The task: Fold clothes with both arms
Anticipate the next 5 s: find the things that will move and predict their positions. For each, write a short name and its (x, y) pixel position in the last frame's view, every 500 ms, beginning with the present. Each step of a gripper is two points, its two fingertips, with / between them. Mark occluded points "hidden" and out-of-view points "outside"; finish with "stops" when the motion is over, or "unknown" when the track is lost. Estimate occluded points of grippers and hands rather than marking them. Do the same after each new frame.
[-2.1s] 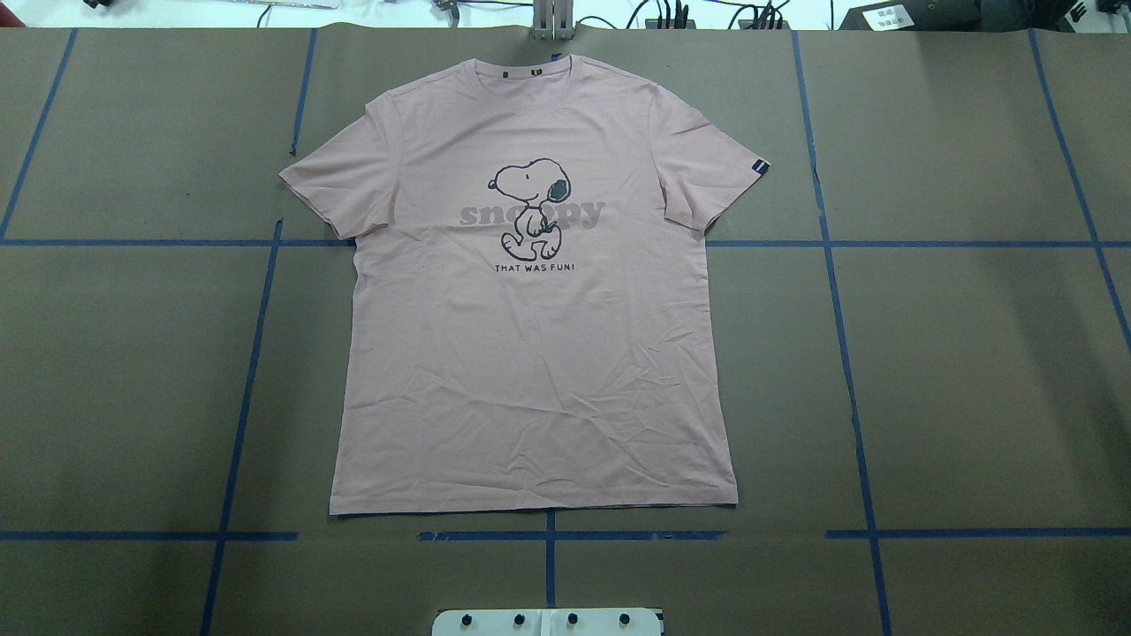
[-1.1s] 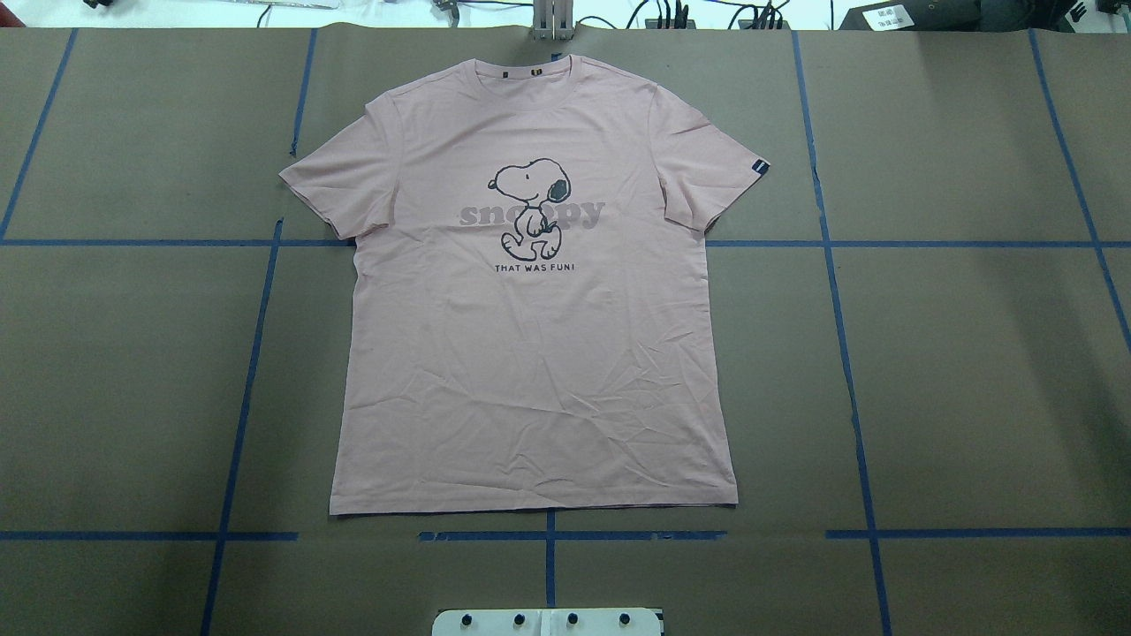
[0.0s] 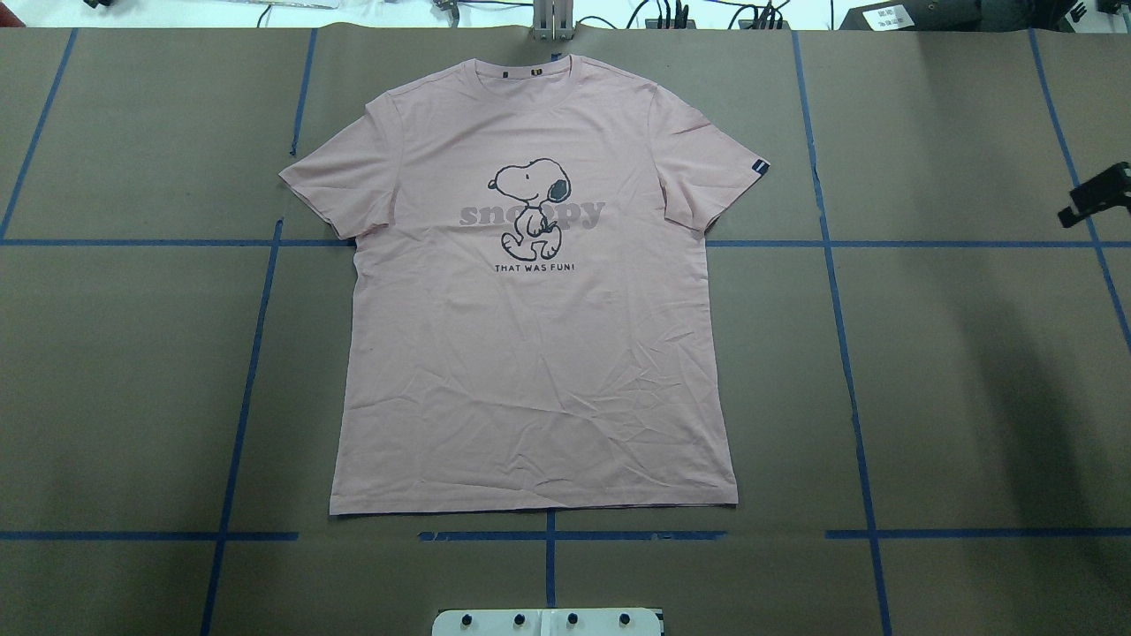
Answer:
robot's right gripper: (1062, 221)/(1124, 213) (874, 173)/(932, 180) (779, 160)/(835, 168) (751, 156)/(791, 167) (749, 159)/(781, 168) (747, 162)/(777, 170) (759, 163)/(760, 164) (712, 160)/(713, 160) (644, 169)/(645, 169) (639, 149)/(640, 149) (633, 142)/(647, 146)

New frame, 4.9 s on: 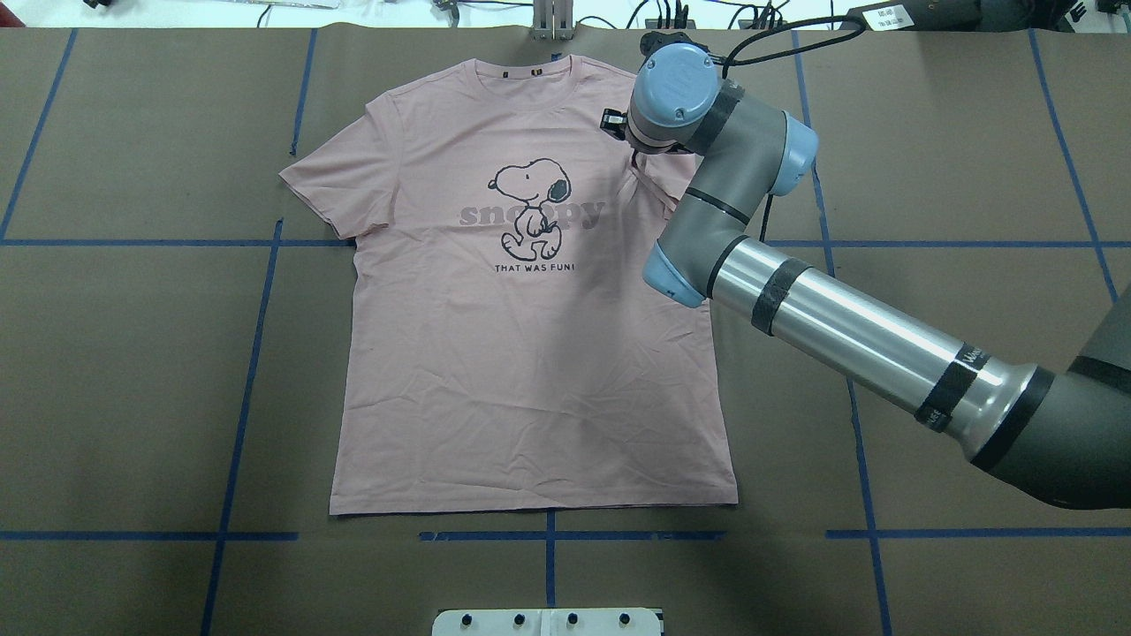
robot's left gripper: outside outside (56, 166)/(119, 158) (222, 183)/(277, 178) (266, 192)/(310, 189) (272, 187)/(309, 185) (272, 181)/(305, 180) (284, 178)/(299, 178) (303, 167)/(304, 167) (393, 153)/(394, 153) (443, 157)/(444, 157)
robot's right gripper: (636, 143)/(645, 145) (610, 134)/(658, 148) (679, 157)/(736, 177) (775, 170)/(832, 191) (798, 180)/(854, 201) stops

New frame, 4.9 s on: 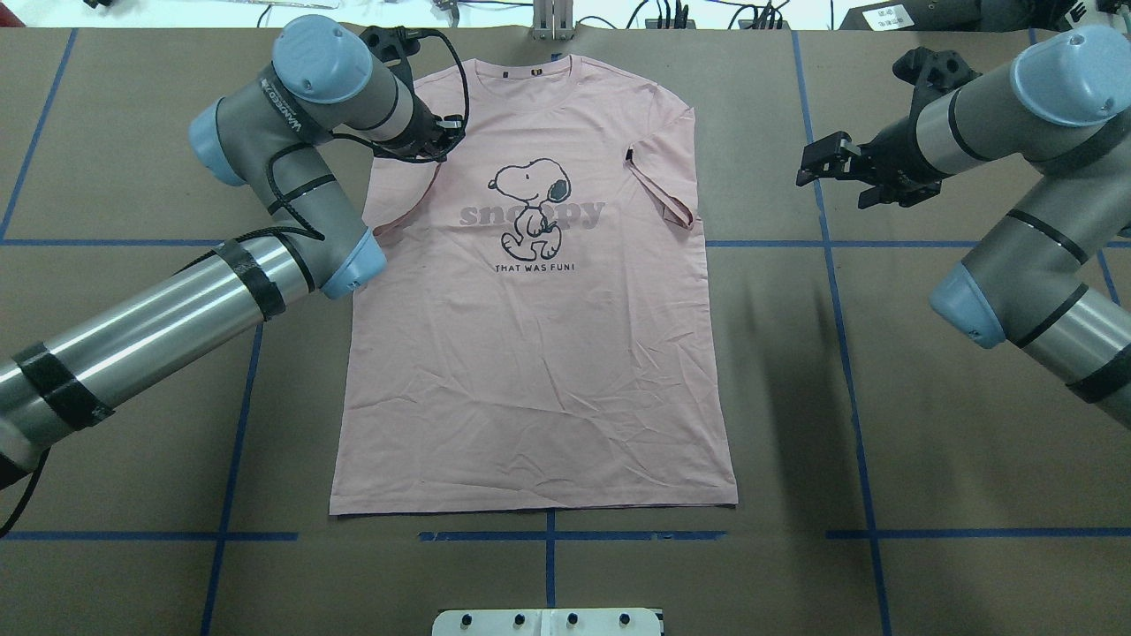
robot's left gripper: (443, 156)/(443, 156) (447, 156)/(447, 156) (438, 164)/(476, 153) (376, 219)/(418, 207) (348, 249)/(390, 235) (339, 249)/(383, 235) stops
robot's right gripper: (799, 180)/(856, 201) (798, 181)/(855, 202) (779, 188)/(836, 211) (720, 313)/(777, 342) (698, 440)/(753, 468) (700, 474)/(754, 500) (698, 478)/(750, 503) (701, 479)/(737, 497) (707, 479)/(742, 496) (710, 480)/(744, 496) (723, 487)/(726, 488)

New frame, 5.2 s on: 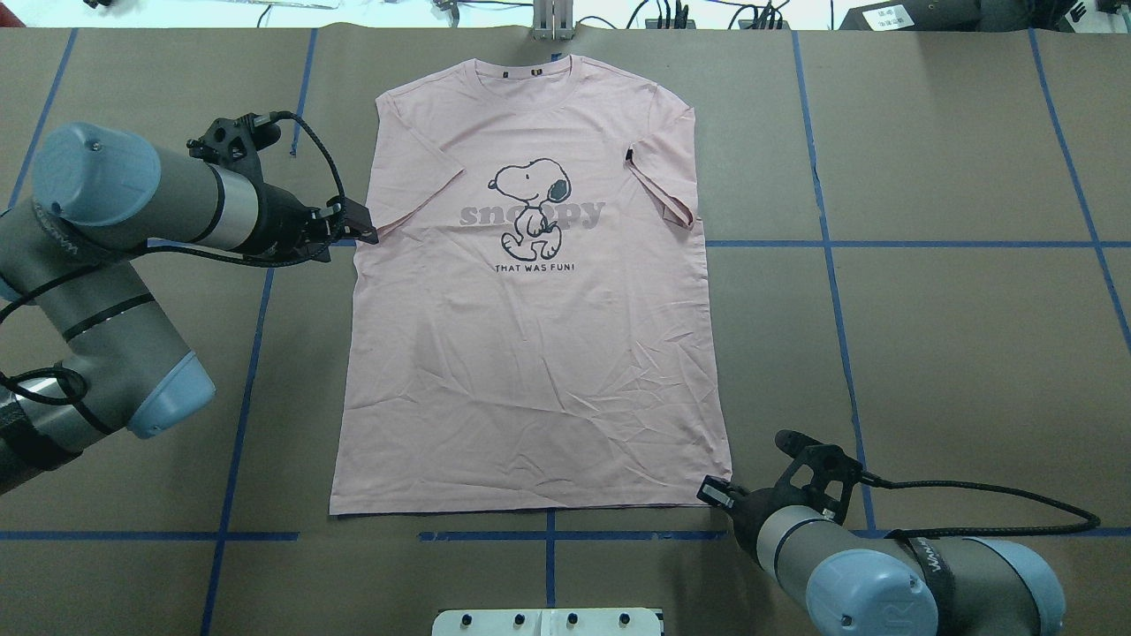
pink Snoopy T-shirt: (534, 293) (534, 293) (534, 293) (534, 293) (534, 293) (534, 293) (534, 293) (534, 293) (534, 293) (544, 310) (558, 343)
robot's left gripper: (331, 254)/(375, 238) (333, 261)/(377, 241) (339, 265)/(382, 245) (261, 330)/(309, 310) (285, 459)/(336, 437) (331, 524)/(383, 503) (330, 522)/(381, 501) (333, 513)/(375, 495) (355, 505)/(357, 504) (369, 510)/(370, 509) (362, 564)/(364, 564)
robot's right gripper: (722, 487)/(723, 487) (717, 481)/(718, 481) (731, 472)/(732, 473) (731, 472)/(732, 473) (729, 473)/(730, 473) (728, 472)/(730, 473) (729, 472)/(730, 472) (728, 472)/(730, 472) (727, 472)/(728, 472) (739, 479)/(740, 480) (784, 529)/(786, 530)

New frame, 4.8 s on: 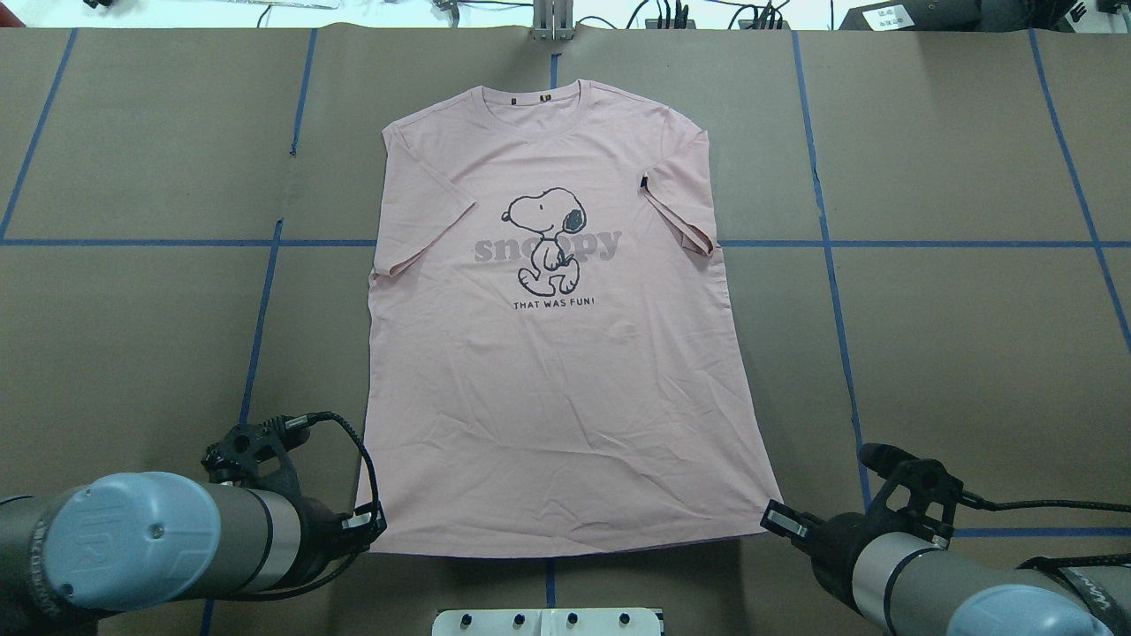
pink Snoopy T-shirt: (557, 332) (560, 361) (556, 326) (557, 278) (555, 249) (552, 242) (549, 237) (548, 232) stops
robot's left gripper: (365, 540)/(366, 539) (367, 585)/(368, 584) (383, 523)/(384, 522) (370, 361)/(371, 361) (342, 253)/(344, 253) (342, 201)/(344, 200) (348, 176)/(349, 175) (360, 165)/(361, 165) (358, 156)/(359, 156) (359, 150)/(367, 147) (356, 139)/(380, 130)
robot's right gripper: (773, 511)/(774, 511) (785, 529)/(786, 530) (752, 436)/(754, 436) (745, 284)/(746, 284) (763, 195)/(764, 195) (743, 149)/(744, 149) (726, 144)/(727, 145) (726, 159)/(727, 159) (724, 156)/(725, 156) (712, 149)/(719, 151) (686, 136)/(721, 150)

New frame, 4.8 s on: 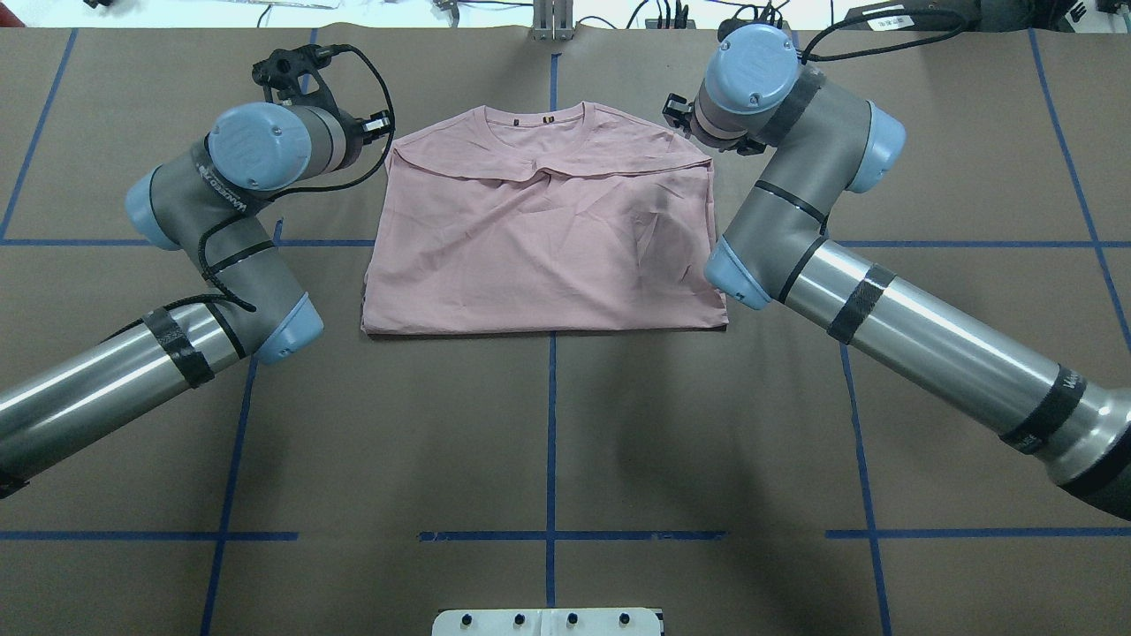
pink Snoopy T-shirt: (546, 224) (546, 224) (546, 224) (546, 224) (546, 224) (555, 241) (584, 291) (612, 341) (644, 421) (652, 445) (652, 445)
robot's left gripper: (355, 139)/(379, 131) (357, 147)/(384, 136) (353, 148)/(379, 137) (353, 148)/(379, 136) (351, 148)/(377, 137) (344, 152)/(370, 140) (338, 156)/(364, 144) (355, 154)/(383, 141) (403, 170)/(431, 154) (403, 286)/(455, 257) (405, 412)/(449, 388)
robot's right gripper: (691, 134)/(721, 146) (706, 193)/(746, 212) (713, 281)/(752, 310) (699, 301)/(738, 328) (696, 302)/(730, 325) (703, 308)/(725, 323) (713, 314)/(715, 315) (729, 446)/(731, 447) outside (725, 597)/(786, 632) (721, 385)/(781, 425)

